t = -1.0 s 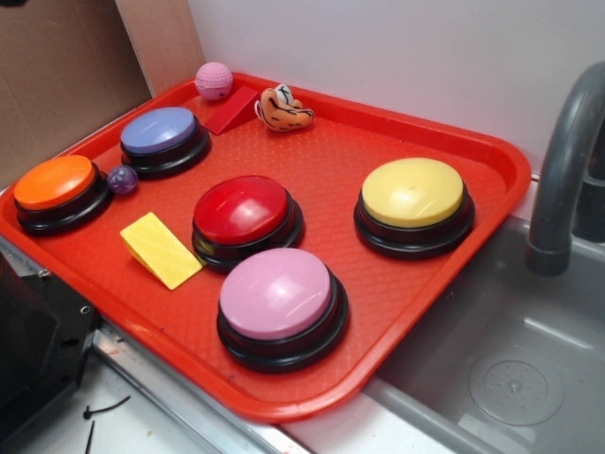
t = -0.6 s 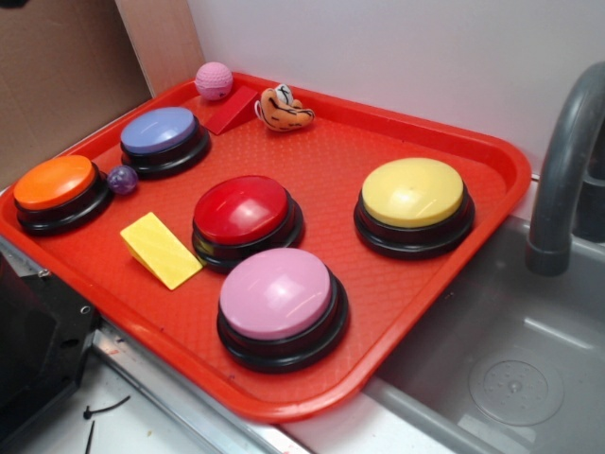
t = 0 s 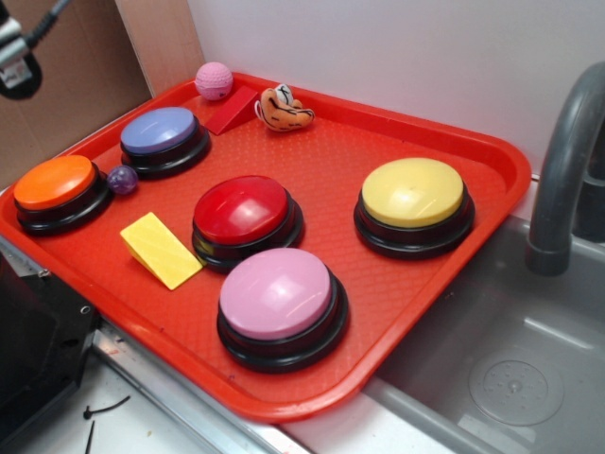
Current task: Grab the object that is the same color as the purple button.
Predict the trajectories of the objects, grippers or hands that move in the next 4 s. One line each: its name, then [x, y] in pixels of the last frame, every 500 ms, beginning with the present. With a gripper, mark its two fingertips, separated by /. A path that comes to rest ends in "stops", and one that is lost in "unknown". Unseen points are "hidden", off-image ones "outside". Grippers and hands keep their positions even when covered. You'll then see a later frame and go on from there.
small purple ball: [122, 180] [122, 180] [122, 180] [122, 180] hidden hidden hidden hidden [83, 79]
robot's right gripper: outside/[22, 84] [42, 89]/[67, 128] [87, 120]/[114, 160] [104, 148]/[133, 186] [102, 164]/[131, 202] [106, 171]/[130, 202] [100, 173]/[120, 197] [89, 128]/[116, 142] [71, 68]/[104, 71]

